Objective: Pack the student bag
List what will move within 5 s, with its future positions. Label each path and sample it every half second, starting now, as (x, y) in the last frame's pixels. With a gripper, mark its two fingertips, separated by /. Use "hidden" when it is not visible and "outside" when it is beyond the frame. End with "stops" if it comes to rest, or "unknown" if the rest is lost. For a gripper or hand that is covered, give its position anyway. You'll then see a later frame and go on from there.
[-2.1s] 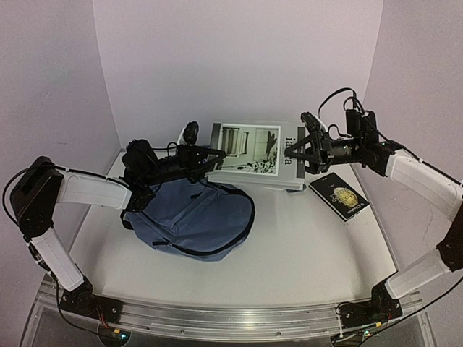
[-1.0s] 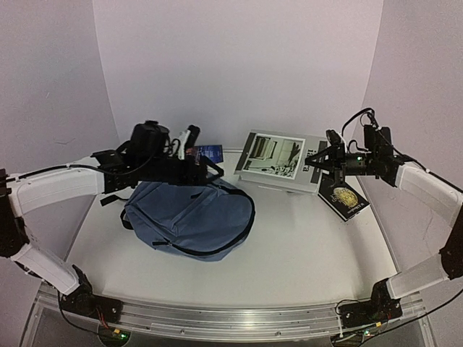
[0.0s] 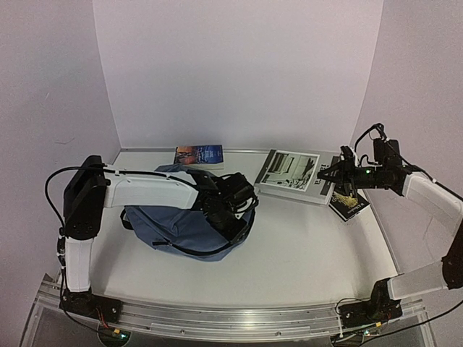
large grey book: (296, 177) (296, 177) (296, 179) (279, 189) (250, 193) (222, 192) (197, 199) (187, 205) (188, 209) hidden hidden
blue backpack: (190, 215) (190, 215) (193, 215) (198, 211) (200, 209) (200, 207) (196, 210) (194, 212) stops
robot's left gripper: (230, 231)/(241, 240) (233, 235)/(234, 236) (223, 202)/(224, 202) (216, 177)/(217, 177) (212, 169)/(213, 170) (215, 165)/(215, 165) (217, 166)/(217, 166) (212, 172)/(213, 172) (208, 172)/(209, 172) (208, 172)/(209, 172) (198, 178)/(199, 178)
robot's right gripper: (319, 175)/(322, 182) (319, 175)/(322, 182) (319, 177)/(322, 184) (303, 186)/(304, 193) (270, 187)/(272, 195) (241, 189)/(244, 197) (213, 198)/(215, 206) (203, 199)/(211, 217) (215, 196)/(228, 212) (209, 203)/(221, 215) (217, 194)/(230, 208)

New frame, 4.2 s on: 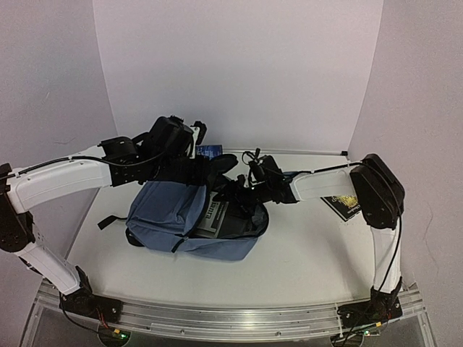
blue backpack: (194, 213) (192, 214) (191, 215) (190, 216) (191, 214) (192, 213) (178, 218) (164, 224) stops
robot's left gripper: (209, 171)/(209, 171) (208, 173)/(208, 173) (193, 185)/(197, 185) (196, 182)/(222, 185) (224, 189)/(242, 190) (205, 185)/(227, 185) (179, 202)/(199, 203) (161, 175)/(184, 172) (149, 159)/(165, 152) (162, 157)/(175, 149) (171, 163)/(180, 157)
robot's right gripper: (214, 200)/(226, 213) (201, 197)/(211, 210) (245, 178)/(257, 191) (272, 175)/(287, 187) (268, 188)/(283, 200) (247, 198)/(262, 204) (222, 217)/(233, 218) (221, 206)/(240, 211) (261, 177)/(278, 184) (277, 176)/(294, 183) (279, 176)/(296, 182)

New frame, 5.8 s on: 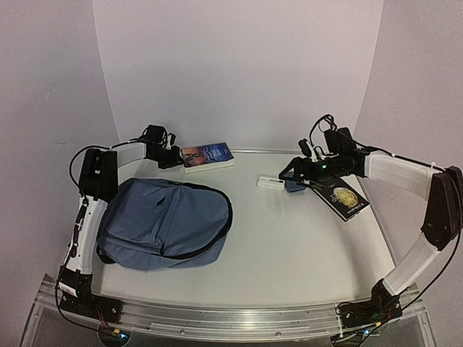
Jane Eyre paperback: (207, 158) (209, 159) (209, 159) (213, 159) (221, 160) (225, 161) (225, 161) (226, 161) (228, 161) (231, 164) (237, 172)
robot's left gripper: (183, 164)/(183, 164) (187, 184)/(193, 183) (172, 155)/(188, 149) (176, 157)/(188, 150) (191, 166)/(197, 164) (199, 178)/(206, 177) (178, 155)/(189, 150) (192, 162)/(201, 157) (205, 169)/(209, 167) (213, 174)/(214, 174) (223, 196)/(225, 196)
robot's right gripper: (280, 177)/(297, 183) (281, 178)/(297, 184) (281, 180)/(298, 185) (281, 182)/(298, 187) (280, 184)/(297, 190) (265, 164)/(281, 171) (233, 169)/(250, 176) (227, 174)/(242, 181) (225, 173)/(239, 179) (236, 179)/(248, 183) (250, 197)/(263, 200)

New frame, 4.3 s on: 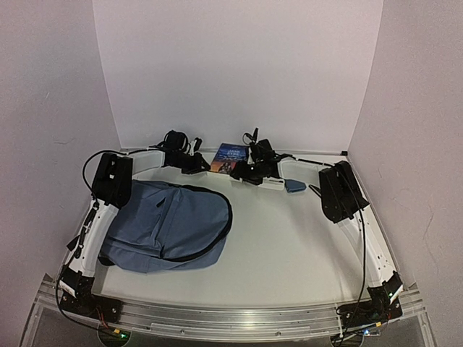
Jane Eyre paperback: (229, 161) (235, 169) (240, 177) (246, 185) (255, 192) (263, 203) (267, 210) (267, 210) (267, 210) (265, 217) (262, 226)
small blue wallet: (294, 181) (296, 181) (297, 181) (299, 181) (302, 181) stops
small white case: (271, 184) hidden hidden hidden hidden (297, 194) (297, 194) (297, 194) (297, 194) hidden hidden
robot's left gripper: (209, 169)/(210, 169) (219, 189)/(221, 188) (218, 189)/(228, 188) (217, 174)/(229, 170) (231, 190)/(237, 189) (245, 211)/(251, 211) (244, 213)/(256, 212) (246, 178)/(264, 178) (245, 183)/(260, 182) (249, 193)/(257, 193) (259, 208)/(268, 210)
robot's right gripper: (231, 176)/(243, 179) (246, 191)/(257, 195) (253, 185)/(270, 189) (253, 183)/(269, 188) (256, 192)/(271, 195) (274, 212)/(287, 214) (271, 237)/(285, 236) (286, 196)/(303, 198) (280, 197)/(295, 200) (272, 221)/(284, 224) (262, 236)/(276, 235)

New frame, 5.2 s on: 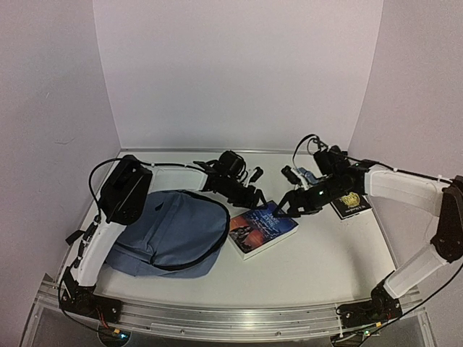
blue backpack: (162, 233) (162, 233) (162, 233) (161, 233) (159, 233) (157, 232) (157, 232) (156, 231) (147, 230) (143, 231) (143, 231)
Jane Eyre paperback: (261, 229) (261, 229) (261, 230) (258, 231) (256, 231) (255, 231) (254, 231) (255, 231) (242, 236) stops
robot's left gripper: (255, 206)/(267, 207) (253, 194)/(269, 196) (249, 206)/(265, 207) (250, 210)/(265, 211) (251, 210)/(265, 211) (246, 210)/(261, 218) (264, 219)/(279, 237) (269, 225)/(271, 228) (254, 222)/(256, 224) (248, 218)/(249, 220) (251, 223)/(252, 225)
robot's right gripper: (274, 215)/(288, 213) (288, 209)/(303, 208) (285, 224)/(292, 225) (285, 214)/(289, 216) (285, 227)/(289, 229) (286, 219)/(286, 219) (285, 216)/(286, 216) (284, 213)/(287, 215) (285, 203)/(298, 217) (281, 205)/(292, 223) (271, 209)/(280, 230)

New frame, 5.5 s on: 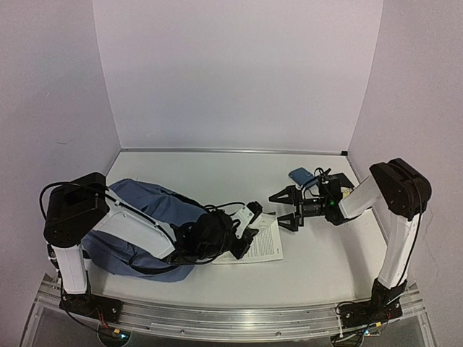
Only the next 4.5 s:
Jane Eyre paperback: (245, 239) (246, 239) (251, 243) (255, 248) (253, 247) (254, 242) (250, 239) (254, 230) (261, 220) (265, 216)
robot's left gripper: (255, 230)/(257, 231) (255, 230)/(257, 232) (263, 235)/(275, 257) (261, 242)/(273, 271) (255, 254)/(261, 285) (265, 249)/(269, 263) (265, 243)/(272, 260) (232, 210)/(258, 229) (140, 214)/(170, 219) (147, 207)/(162, 208)
robot's right gripper: (270, 199)/(273, 221) (265, 205)/(268, 225) (268, 216)/(272, 231) (273, 234)/(280, 243) (274, 234)/(278, 240) (272, 231)/(280, 241) (272, 235)/(275, 239) (281, 216)/(283, 220) (285, 212)/(288, 216) (285, 213)/(288, 217)

